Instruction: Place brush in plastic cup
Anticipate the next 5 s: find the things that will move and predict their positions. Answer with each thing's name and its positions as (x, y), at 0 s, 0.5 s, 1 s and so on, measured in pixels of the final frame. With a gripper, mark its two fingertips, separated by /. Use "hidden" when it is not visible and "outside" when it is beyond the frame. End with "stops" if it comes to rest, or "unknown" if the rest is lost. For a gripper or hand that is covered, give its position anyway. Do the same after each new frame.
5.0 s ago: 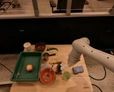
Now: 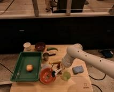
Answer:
white dish brush with dark bristles: (57, 72) (57, 72) (57, 72) (57, 71) (58, 71) (59, 72) (60, 74) (61, 75) (62, 76) (62, 76) (62, 78)
robot's right gripper: (62, 70)/(61, 70) (62, 69)/(61, 69) (62, 69)/(61, 69) (62, 70)/(61, 69) (62, 70)/(61, 69) (63, 71)/(63, 70) (65, 73)/(65, 72) (66, 74)/(66, 74) (67, 75)/(66, 74) (69, 79)/(63, 72) (71, 80)/(62, 69)

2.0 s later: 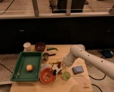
white dish brush with dark bristles: (58, 71) (59, 72) (60, 74) (61, 75) (62, 76) (62, 76) (62, 78) (59, 75) stops
green plastic cup: (66, 76) (66, 76) (66, 76) (66, 76) (66, 76) (67, 76) (67, 76) (66, 75) (68, 77) (72, 81) (78, 80)
robot's right gripper: (62, 70)/(61, 69) (63, 71)/(63, 70) (65, 73)/(65, 72) (66, 74)/(66, 74) (67, 75)/(66, 74) (69, 79)/(63, 72) (71, 80)/(62, 69) (71, 80)/(61, 69) stops

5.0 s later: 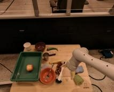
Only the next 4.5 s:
green plastic cup: (78, 80) (79, 79) (79, 80) (75, 83) (69, 85) (64, 85) stops

